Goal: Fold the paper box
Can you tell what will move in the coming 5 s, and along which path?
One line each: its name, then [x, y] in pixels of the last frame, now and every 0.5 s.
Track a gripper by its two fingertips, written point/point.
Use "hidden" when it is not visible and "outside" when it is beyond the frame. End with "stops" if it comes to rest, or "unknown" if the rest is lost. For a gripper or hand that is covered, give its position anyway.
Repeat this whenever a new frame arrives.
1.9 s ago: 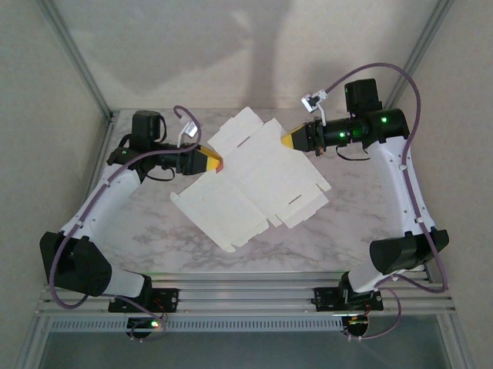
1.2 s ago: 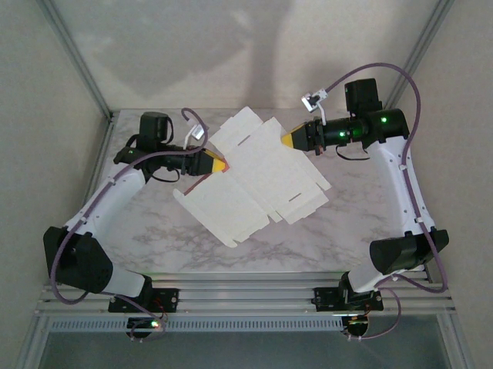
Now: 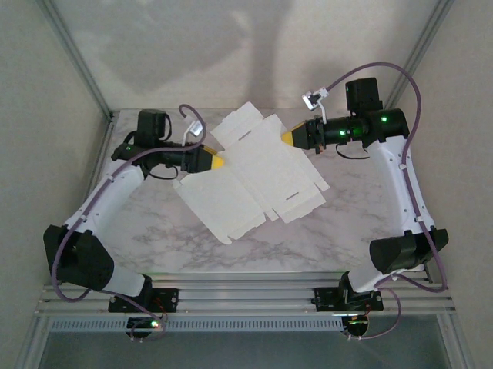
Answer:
robot's left gripper: [223, 160]/[223, 163] [211, 151]/[212, 154] [215, 150]/[218, 151] [215, 151]/[219, 153] [210, 146]/[216, 146] [214, 152]/[220, 154] [221, 157]/[224, 158] [224, 159]/[224, 160] stops

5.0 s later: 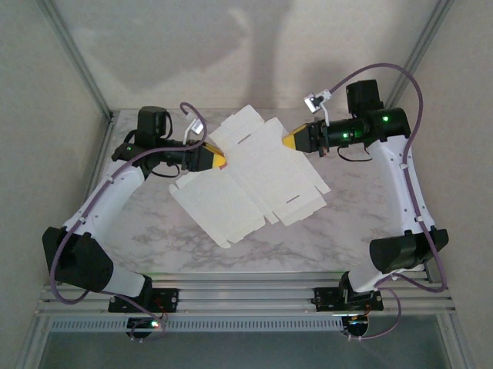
white and pink paper box: [252, 177] [257, 200] [263, 219] [266, 220] [265, 222] [264, 222] [267, 218] [276, 206] [285, 196] [285, 188] [284, 184]
robot's left gripper: [226, 158]/[225, 161] [210, 144]/[217, 148] [219, 151]/[230, 155] [228, 159]/[237, 164] [237, 167]/[241, 174] [243, 180]/[244, 182] [246, 180]/[246, 181] [249, 170]/[249, 170] [251, 163]/[252, 163] [253, 159]/[253, 159] [254, 158]/[255, 158]
robot's right gripper: [284, 143]/[284, 143] [275, 163]/[275, 163] [272, 176]/[272, 176] [273, 179]/[273, 179] [269, 180]/[269, 180] [270, 180]/[270, 180] [271, 179]/[271, 179] [273, 168]/[279, 166] [281, 158]/[296, 155] [285, 209]/[285, 209] [282, 218]/[282, 218]

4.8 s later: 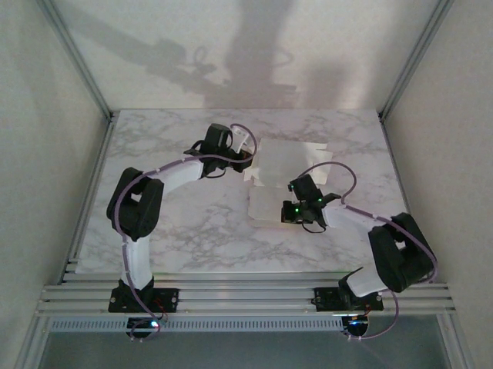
white and pink paper box: [285, 183] [282, 185] [279, 187] [274, 191] [270, 194] [269, 197] [268, 203] [266, 206] [269, 208] [271, 209] [280, 214]
robot's left gripper: [253, 159]/[253, 159] [255, 157]/[256, 157] [253, 160]/[254, 160] [250, 163]/[251, 163] [246, 168]/[247, 168] [244, 171]/[245, 171] [249, 176]/[250, 177] [248, 178]/[249, 179] [248, 181]/[249, 182] [253, 184]/[254, 185] [261, 185]/[262, 186]
robot's right gripper: [284, 215]/[284, 215] [269, 217]/[269, 217] [262, 217]/[262, 217] [256, 218]/[256, 218] [253, 219]/[253, 219] [252, 217]/[252, 217] [250, 218]/[250, 218] [250, 219]/[250, 219] [248, 212]/[248, 212] [258, 196]/[258, 196] [278, 161]/[279, 161]

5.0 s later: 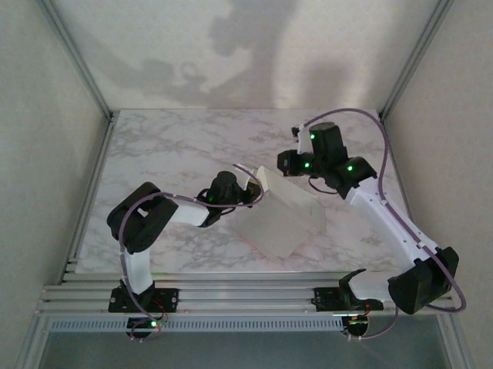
white and pink paper box: [280, 214] [283, 220] [285, 224] stops
robot's left gripper: [261, 185]/[262, 186] [267, 189]/[268, 190] [269, 190]/[270, 191] [269, 190]/[270, 191] [270, 191]/[271, 192] [270, 190]/[271, 191] [268, 194]/[271, 196] [261, 186]/[272, 195] [243, 192]/[254, 199] [252, 189]/[262, 197] [257, 189]/[266, 198]
robot's right gripper: [278, 161]/[279, 161] [283, 170]/[284, 170] [277, 175]/[279, 176] [275, 176]/[278, 176] stops

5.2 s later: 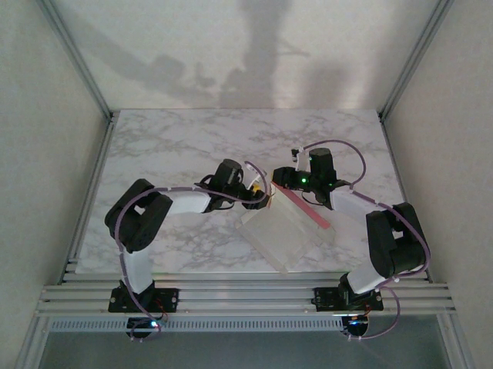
robot's left gripper: [260, 190]/[270, 198] [265, 190]/[273, 198] [271, 190]/[276, 194] [274, 189]/[276, 190] [274, 188]/[278, 191] [275, 187]/[280, 191] [279, 187]/[282, 189] [281, 186]/[286, 191] [281, 184]/[287, 190] [280, 184]/[285, 187] [281, 184]/[285, 186]
robot's right gripper: [271, 176]/[274, 177] [271, 176]/[273, 177] [272, 175]/[274, 176] [273, 174]/[277, 176] [275, 175]/[281, 180] [275, 175]/[282, 183] [278, 174]/[286, 187] [280, 173]/[288, 189] stops

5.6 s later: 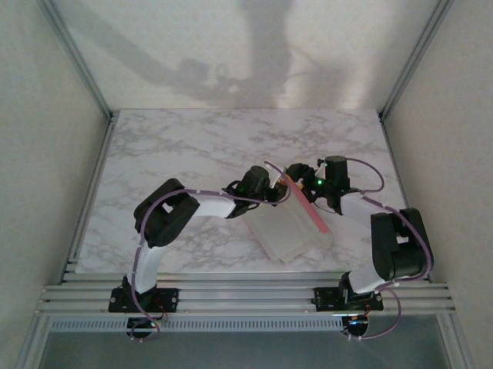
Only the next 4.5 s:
robot's left gripper: [282, 184]/[285, 186] [281, 182]/[284, 184] [277, 182]/[284, 187] [271, 185]/[281, 193] [270, 188]/[281, 196] [269, 188]/[281, 195] [271, 187]/[282, 194] [272, 186]/[284, 193] [274, 184]/[284, 189] [274, 183]/[282, 186]

